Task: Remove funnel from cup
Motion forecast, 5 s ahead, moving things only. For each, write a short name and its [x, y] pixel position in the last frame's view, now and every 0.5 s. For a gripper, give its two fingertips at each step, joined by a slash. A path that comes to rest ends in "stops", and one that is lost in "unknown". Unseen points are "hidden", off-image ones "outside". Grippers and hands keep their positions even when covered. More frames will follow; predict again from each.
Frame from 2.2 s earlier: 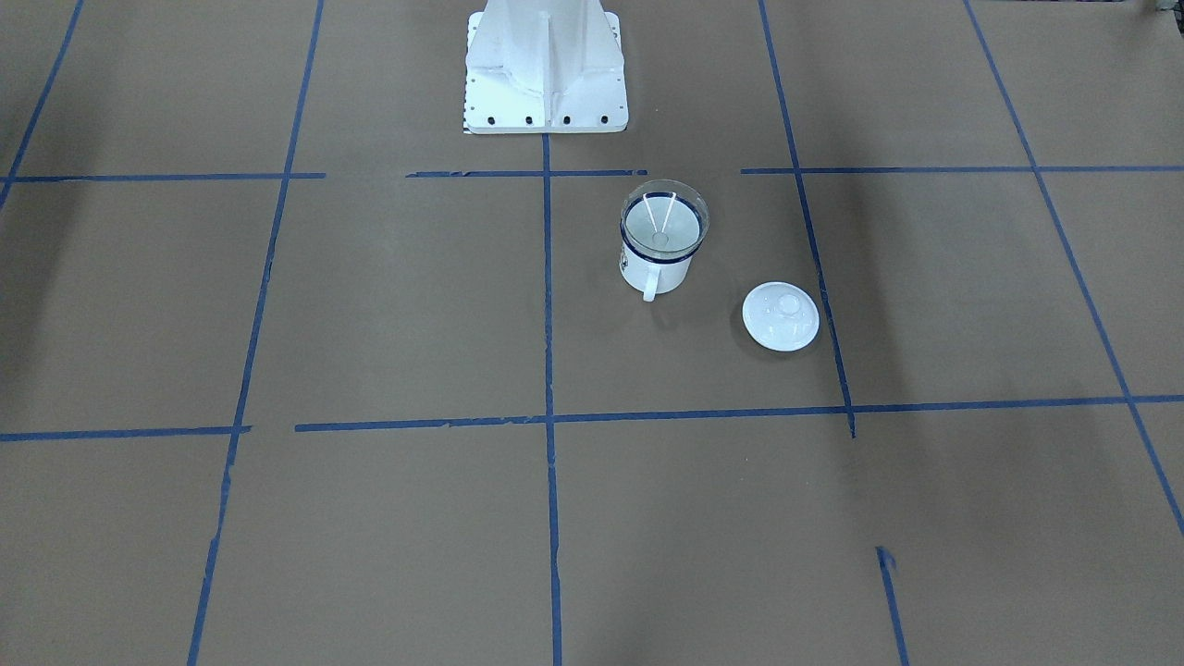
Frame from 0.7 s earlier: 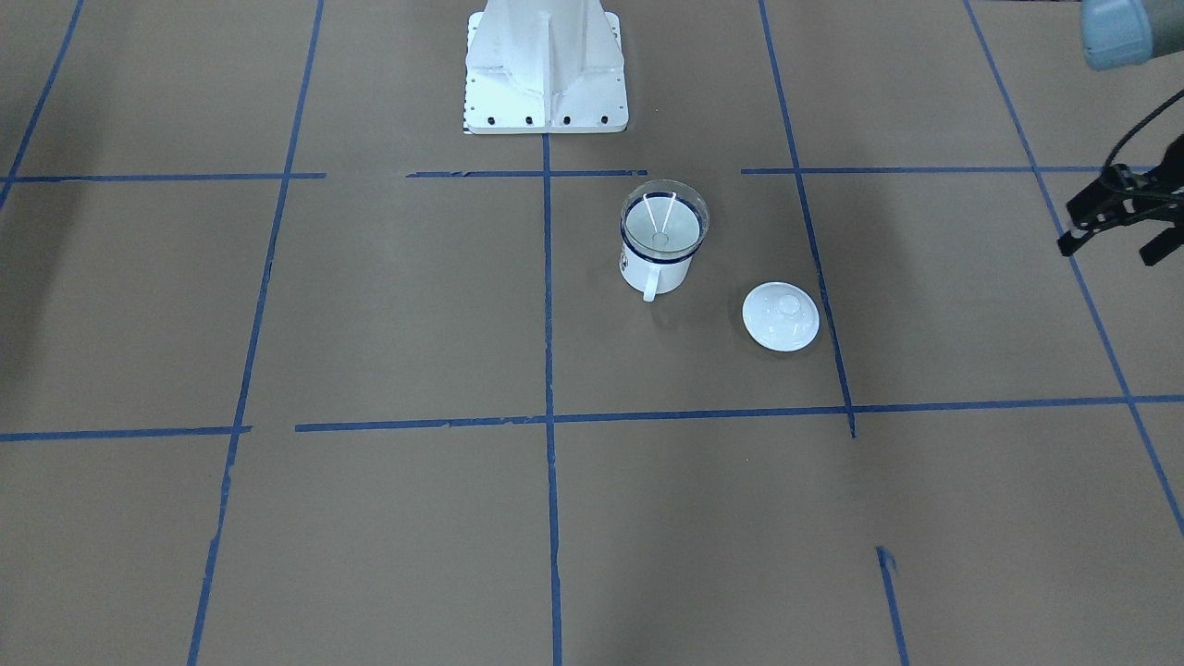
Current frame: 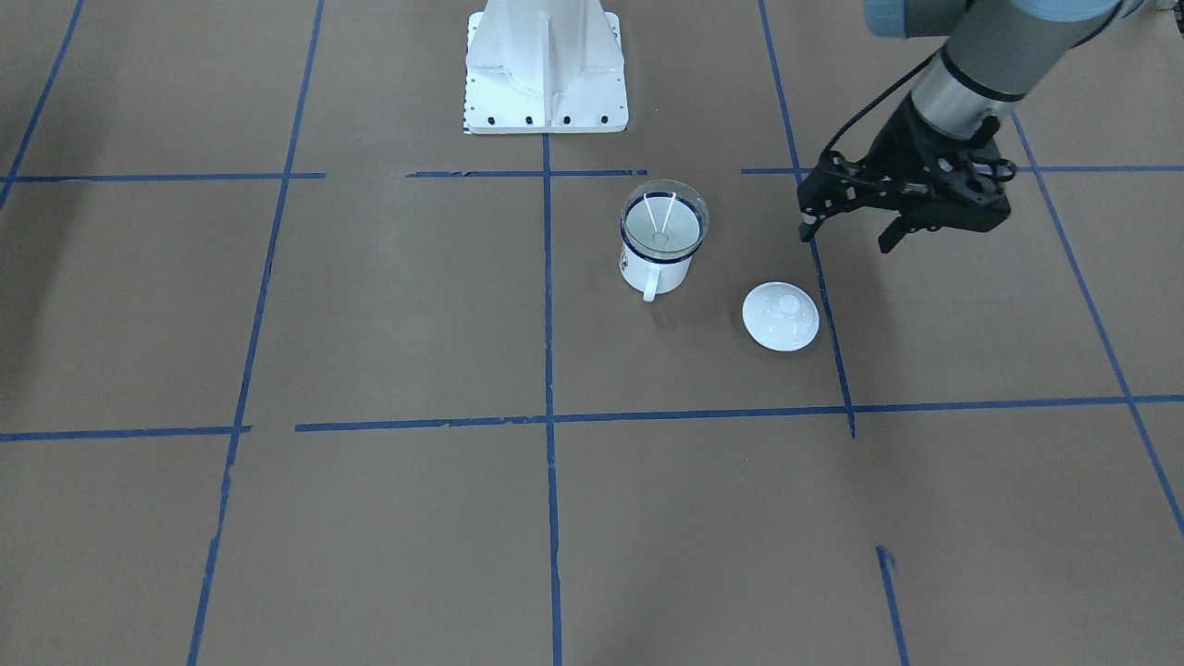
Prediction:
clear plastic funnel: [664, 220] [664, 220] [664, 220] [664, 220] [664, 220] [668, 214] [680, 202] [717, 191] [740, 238] [749, 350] [766, 434]
robot's left gripper: [877, 249]/[804, 238] [727, 214]/[656, 208] [679, 212]/[610, 209] [664, 218]/[603, 216] [650, 224]/[601, 223] [631, 225]/[619, 224] [637, 198]/[634, 198] [676, 183]/[673, 183] [695, 248]/[692, 249] [716, 359]/[713, 360] [755, 451]/[754, 452]

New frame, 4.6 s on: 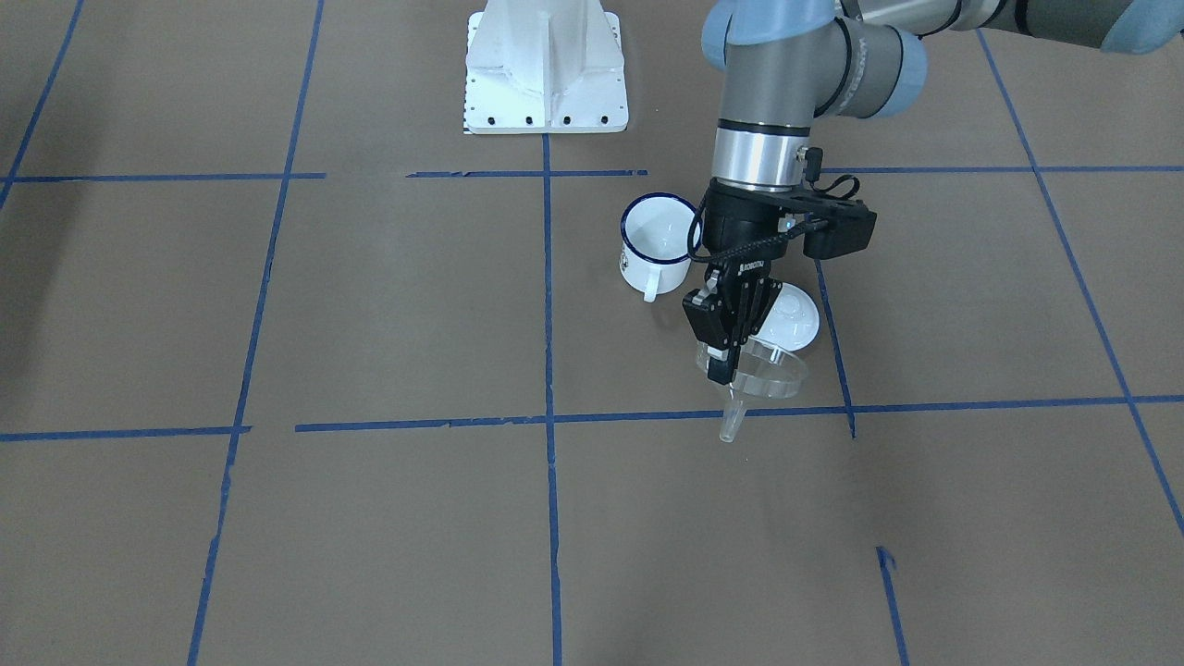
clear plastic funnel: [751, 374] [769, 450] [768, 460] [764, 462] stops
robot's left gripper: [723, 382]/[721, 383] [760, 461]/[759, 462] [758, 469]/[758, 470] [762, 469]/[762, 470] [768, 459]/[761, 470] [762, 438]/[740, 454] [775, 381]/[734, 387] [808, 330]/[753, 332] [835, 313]/[770, 311] [840, 319]/[775, 317] [830, 319]/[767, 317]

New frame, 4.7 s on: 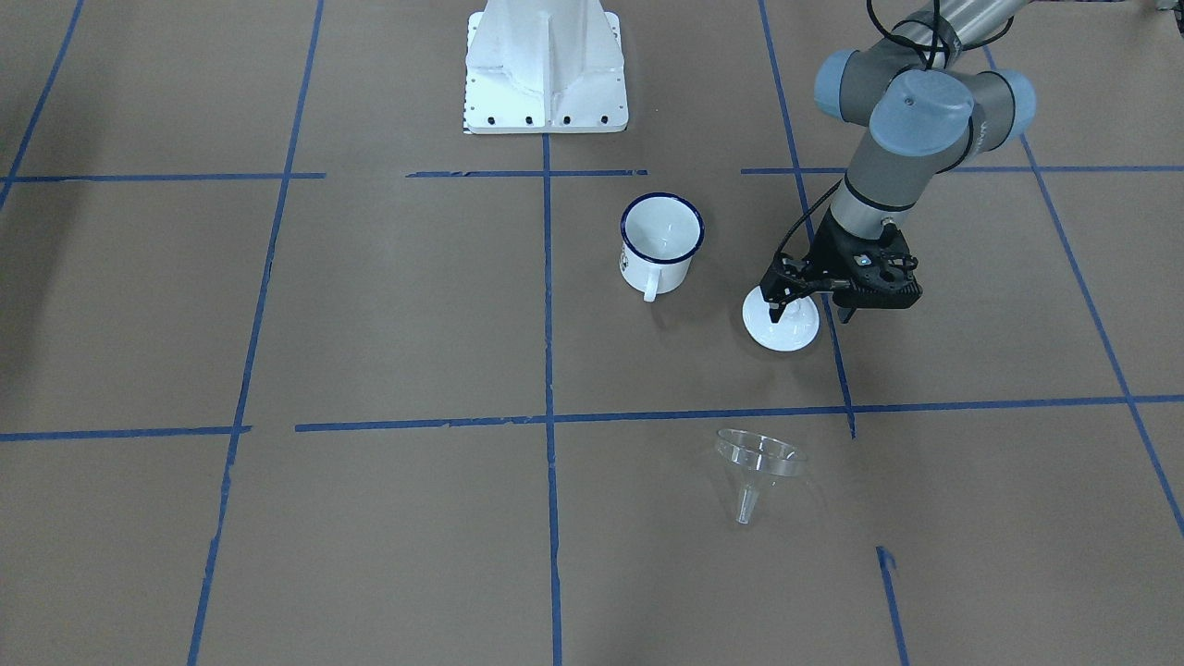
white round lid: [781, 316] [781, 316] [781, 316] [779, 306] [778, 297] [768, 265] [750, 222] [716, 223] [681, 225] [660, 226] [662, 226]
robot's left gripper: [838, 321]/[775, 320] [817, 314]/[758, 312] [804, 315]/[762, 314] [796, 316]/[773, 316] [794, 309]/[771, 308] [801, 260]/[775, 260] [768, 214]/[741, 216] [697, 210]/[671, 213] [679, 221]/[654, 225] stops

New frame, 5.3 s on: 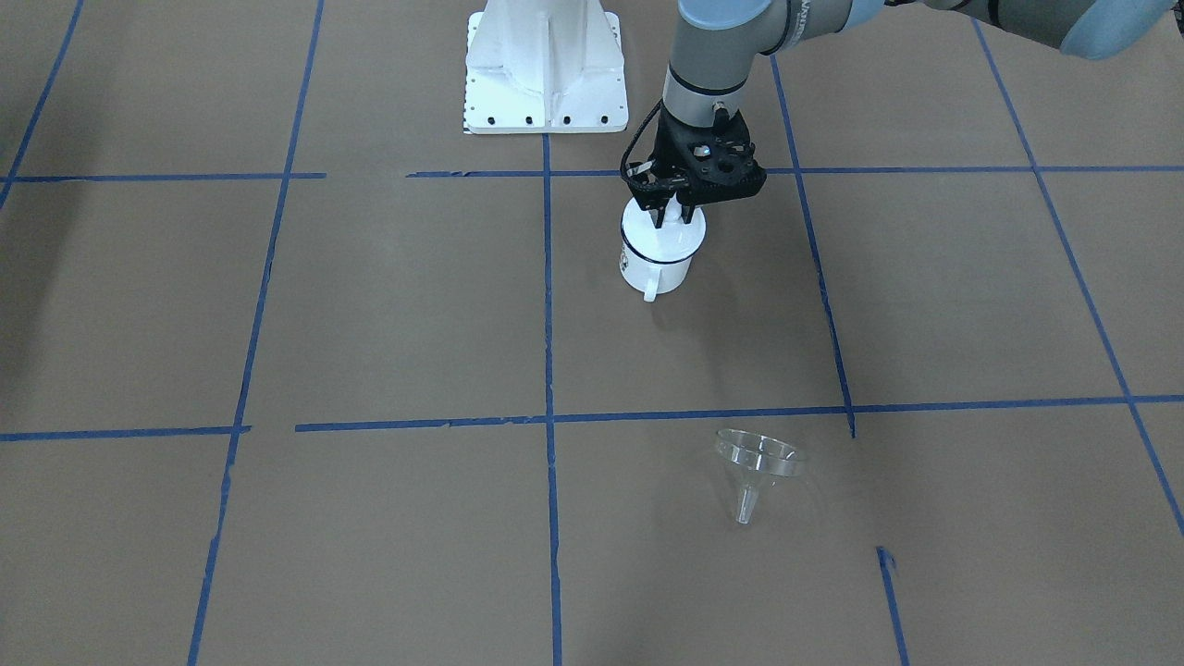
robot's left gripper: [682, 221]/[657, 225] [680, 219]/[655, 222] [676, 215]/[652, 219] [676, 215]/[651, 219] [678, 216]/[653, 219] [679, 217]/[654, 220] [688, 215]/[647, 221] [701, 207]/[636, 216] [728, 214]/[657, 217] [872, 278]/[786, 272] [1111, 362]/[1014, 347]

